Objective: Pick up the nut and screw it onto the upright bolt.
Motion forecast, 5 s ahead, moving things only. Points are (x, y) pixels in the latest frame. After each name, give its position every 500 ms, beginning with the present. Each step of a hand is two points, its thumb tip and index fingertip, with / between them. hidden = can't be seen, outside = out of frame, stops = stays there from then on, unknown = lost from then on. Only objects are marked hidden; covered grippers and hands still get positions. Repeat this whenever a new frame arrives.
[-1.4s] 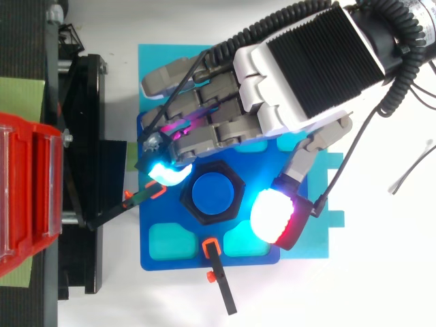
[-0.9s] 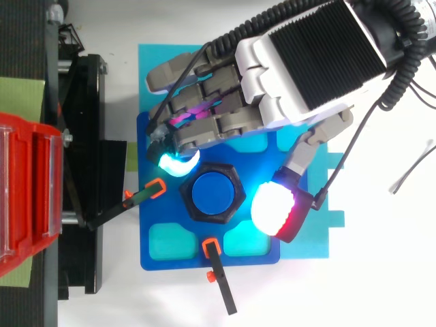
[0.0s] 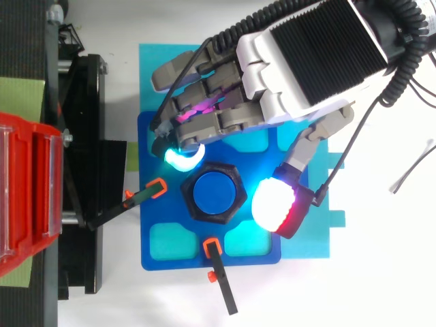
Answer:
five-fingered robot hand with glowing fingertips: (267, 215)/(186, 163) (267, 215)/(187, 163) (267, 215)/(185, 163) (271, 213)/(177, 158) (302, 192)/(203, 123) (331, 180)/(229, 96) (386, 185)/(282, 85) (435, 198)/(315, 87) (435, 220)/(318, 105) (435, 229)/(321, 114) (435, 232)/(325, 116)

